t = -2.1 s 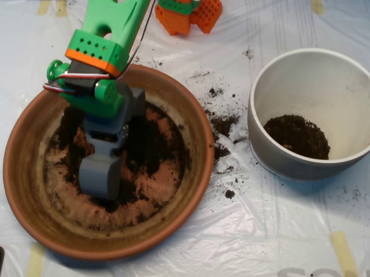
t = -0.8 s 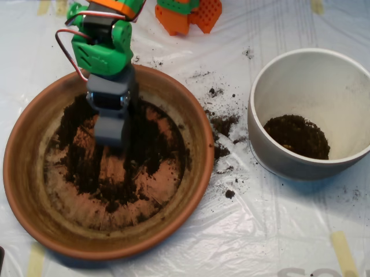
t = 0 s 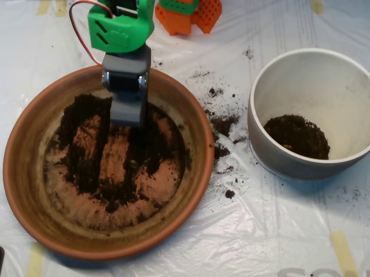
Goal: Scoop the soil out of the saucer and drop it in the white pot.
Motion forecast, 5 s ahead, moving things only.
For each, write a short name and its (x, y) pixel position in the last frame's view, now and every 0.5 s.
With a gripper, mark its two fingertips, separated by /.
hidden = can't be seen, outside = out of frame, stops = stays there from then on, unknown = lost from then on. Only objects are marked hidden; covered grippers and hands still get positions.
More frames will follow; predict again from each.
gripper: (125, 130)/(125, 129) (158, 125)/(158, 124) (253, 119)/(253, 118) (333, 104)/(315, 100) (322, 109)/(281, 94) (280, 112)/(248, 92) (174, 134)/(169, 94) (147, 139)/(155, 86) (145, 137)/(156, 79) (134, 147)/(144, 100) (138, 141)/(143, 104)

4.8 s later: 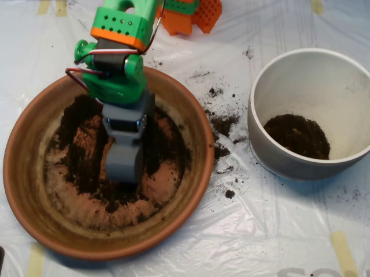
gripper: (133, 147)/(142, 106) (138, 138)/(141, 117) (139, 133)/(139, 133) (174, 120)/(174, 120) (246, 95)/(245, 95) (320, 100)/(317, 100) (323, 103)/(277, 90) (287, 112)/(253, 92) (166, 125)/(165, 97) (150, 137)/(157, 96) (154, 149)/(156, 111)

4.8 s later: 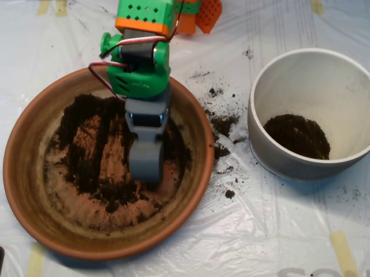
gripper: (153, 146)/(157, 104) (153, 155)/(154, 127) (159, 145)/(157, 127) (153, 139)/(151, 121) (150, 152)/(144, 123) (158, 143)/(154, 133) (157, 127)/(157, 127) (208, 116)/(208, 116) (313, 100)/(313, 100) (327, 97)/(282, 89) (252, 104)/(222, 84)

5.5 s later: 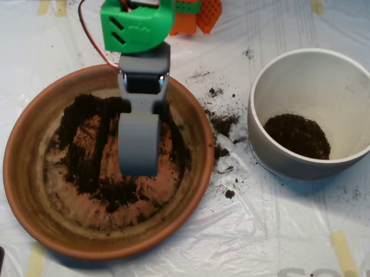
gripper: (144, 132)/(149, 91) (134, 147)/(145, 93) (118, 162)/(132, 107) (118, 167)/(129, 119) (110, 173)/(121, 122) (105, 178)/(112, 140) (121, 165)/(124, 130) (132, 145)/(132, 122) (129, 137)/(129, 118) (128, 128)/(128, 127) (148, 126)/(148, 126)

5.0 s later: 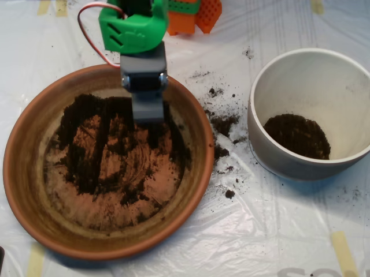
gripper: (148, 126)/(148, 126) (242, 95)/(242, 95) (300, 101)/(259, 87) (188, 116)/(177, 87) (104, 134)/(123, 97) (90, 154)/(113, 115) (84, 167)/(105, 129) (78, 173)/(91, 148) (92, 153)/(92, 152) (134, 137)/(134, 137) (215, 109)/(214, 108)

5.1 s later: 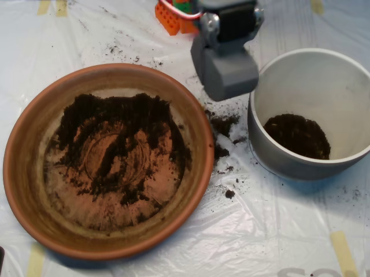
gripper: (235, 100)/(235, 100) (321, 101)/(302, 95) (323, 95)/(276, 80) (256, 113)/(224, 90) (152, 106)/(157, 81) (122, 135)/(138, 95) (112, 155)/(132, 107) (108, 162)/(126, 117) (109, 154)/(123, 115) (120, 132)/(126, 110) (125, 127)/(125, 127)

